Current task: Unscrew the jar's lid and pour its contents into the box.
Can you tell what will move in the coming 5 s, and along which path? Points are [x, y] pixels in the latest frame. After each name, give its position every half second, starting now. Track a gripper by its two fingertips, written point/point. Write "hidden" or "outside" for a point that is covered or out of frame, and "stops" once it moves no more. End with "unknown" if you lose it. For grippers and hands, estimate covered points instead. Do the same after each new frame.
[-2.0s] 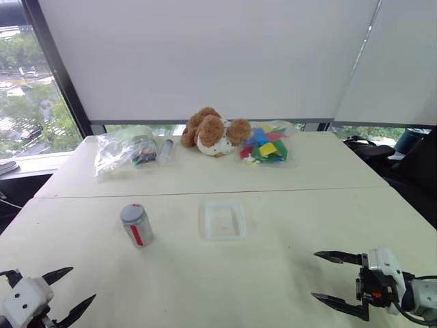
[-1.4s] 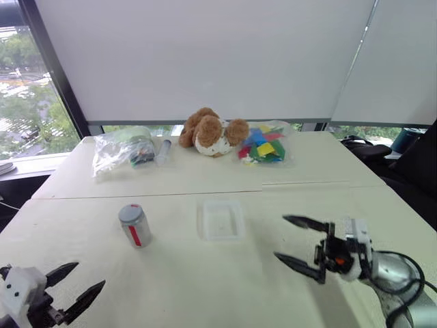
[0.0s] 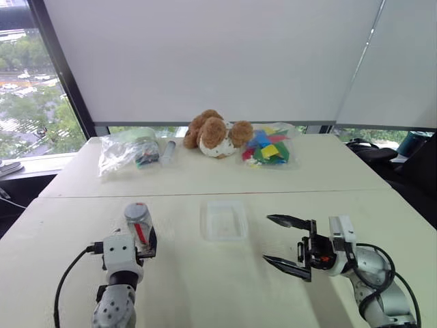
silver jar with red stripe: [138, 228] [138, 228] [130, 216] [197, 230] [210, 234] [213, 234] [213, 234] [214, 234] [217, 240] [221, 250] [215, 238]
gray lid with red mark: [132, 213] [132, 213] [119, 202] [197, 209] [210, 214] [213, 214] [213, 214] [214, 213] [217, 218] [221, 230] [215, 219]
left gripper: [124, 228]/[152, 225] [128, 220]/[155, 218] [117, 213]/[145, 208] [203, 218]/[211, 236] [215, 221]/[223, 242] [218, 222]/[226, 241] [219, 221]/[226, 241] [219, 221]/[227, 241] [223, 227]/[230, 249] [227, 235]/[234, 263] [222, 224]/[229, 248]
right gripper: [266, 217]/[263, 256] [262, 212]/[256, 251] [262, 208]/[255, 246] [218, 193]/[208, 226] [208, 194]/[196, 225] [200, 202]/[194, 217] [200, 203]/[196, 218] [203, 202]/[198, 221] [205, 206]/[205, 233] [203, 207]/[210, 247] [207, 194]/[208, 230]

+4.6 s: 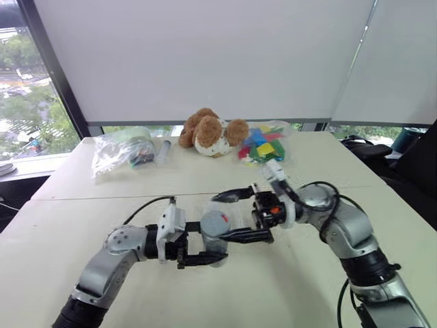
silver jar with red stripe: [215, 243] [215, 237] [216, 232] [215, 230] [215, 229] [215, 232] stops
gray lid with red mark: [215, 223] [215, 217] [215, 211] [215, 210] [215, 210] [215, 212] stops
left gripper: [223, 228]/[229, 255] [222, 223]/[229, 247] [221, 219]/[229, 238] [220, 218]/[228, 237] [219, 217]/[228, 237] [220, 219]/[228, 240] stops
right gripper: [211, 200]/[217, 236] [206, 193]/[206, 228] [200, 187]/[195, 219] [213, 190]/[208, 221] [223, 191]/[219, 222] [213, 190]/[210, 223] [203, 191]/[200, 224] [215, 194]/[213, 225] [215, 195]/[214, 228] [202, 195]/[199, 228] [206, 196]/[204, 228]

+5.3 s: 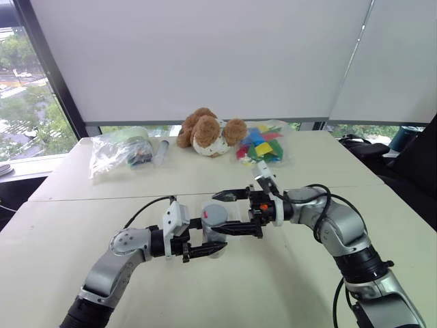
silver jar with red stripe: [214, 235] [215, 235] [215, 235] [207, 225] [199, 214] [195, 194] [197, 181] [209, 180] [218, 180] [206, 167] [134, 189]
gray lid with red mark: [214, 215] [214, 215] [214, 215] [257, 217] [299, 220] [302, 228] [304, 234] stops
left gripper: [219, 222]/[227, 243] [220, 222]/[228, 244] [220, 223]/[228, 244] [212, 213]/[220, 233] [204, 204]/[213, 223] [200, 186]/[207, 202] [200, 180]/[200, 176] [214, 184]/[217, 172] [224, 178]/[230, 179] [214, 174]/[210, 156] [124, 187]/[148, 189]
right gripper: [212, 197]/[210, 228] [207, 198]/[207, 230] [203, 203]/[203, 229] [249, 206]/[245, 225] [294, 209]/[287, 222] [310, 206]/[299, 226] [303, 211]/[292, 238] [296, 215]/[283, 243] [290, 214]/[276, 240] [282, 210]/[269, 237] [267, 209]/[261, 244]

